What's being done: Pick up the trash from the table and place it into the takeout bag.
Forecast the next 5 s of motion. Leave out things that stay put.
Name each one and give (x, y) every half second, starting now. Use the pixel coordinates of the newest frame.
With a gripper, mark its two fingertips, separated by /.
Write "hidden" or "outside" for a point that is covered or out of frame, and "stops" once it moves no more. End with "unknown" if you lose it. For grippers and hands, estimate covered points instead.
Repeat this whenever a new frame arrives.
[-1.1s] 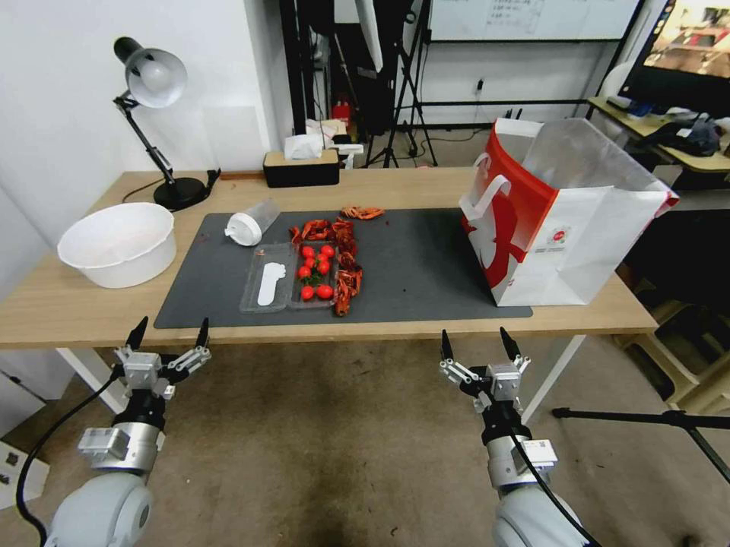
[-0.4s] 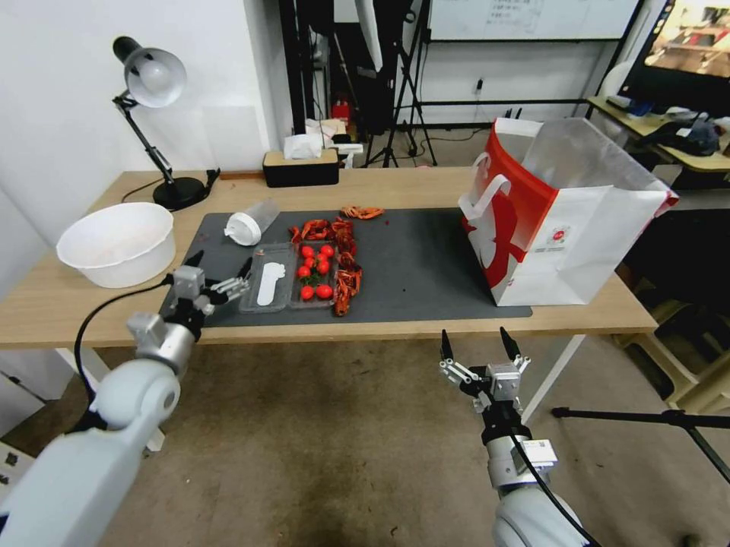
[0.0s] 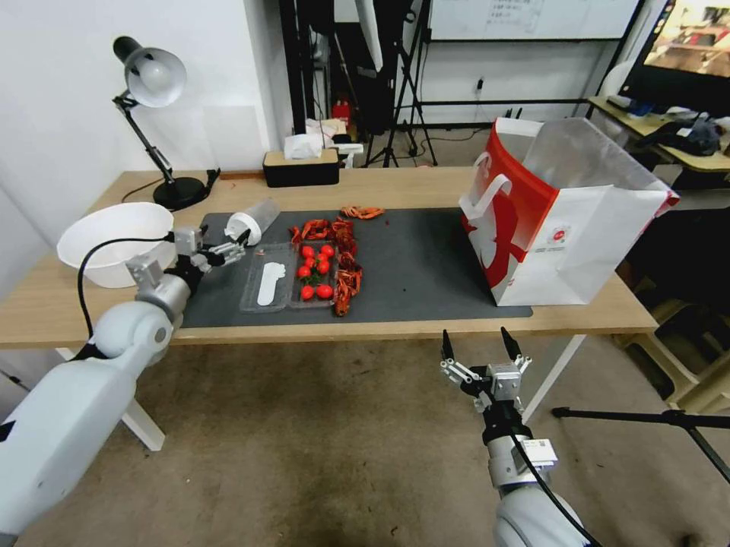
clear plastic cup with white lid: (252, 222) (252, 222) (250, 221) (257, 214) (260, 211) (269, 192) (291, 154) (382, 110) (470, 96) (549, 105) (585, 116)
robot's left gripper: (206, 231)/(248, 236) (229, 220)/(267, 222) (228, 217)/(264, 221) (232, 214)/(269, 220) (236, 214)/(264, 220) (237, 208)/(264, 214) (259, 161)/(287, 168) (341, 118)/(371, 129) (431, 96)/(464, 111) (516, 104)/(552, 124) (531, 131)/(568, 153)
robot's right gripper: (502, 328)/(446, 330) (509, 325)/(453, 327) (512, 324)/(456, 325) (513, 325)/(457, 327) (512, 325)/(456, 326) (511, 325)/(455, 327) (509, 325)/(453, 326) (510, 325)/(454, 326) (514, 323)/(458, 324) stops

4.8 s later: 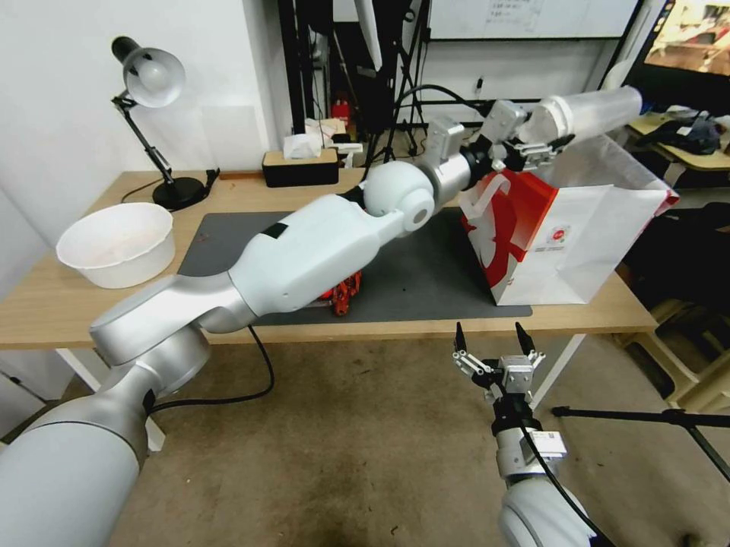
robot's left gripper: (535, 116)/(570, 137) (526, 128)/(574, 157) (482, 85)/(535, 103) (350, 92)/(396, 103) (272, 131)/(319, 141) (230, 161)/(279, 173) (210, 186)/(260, 196) (172, 226)/(225, 232) (166, 283)/(220, 288) (154, 307)/(209, 309) (153, 314)/(208, 315)
robot's right gripper: (516, 322)/(460, 322) (516, 322)/(460, 322) (516, 322)/(460, 322) (514, 324)/(458, 324) (515, 324)/(458, 324) (512, 325)/(456, 326) (510, 327)/(453, 329) (504, 330)/(448, 331) (504, 333)/(449, 335) stops

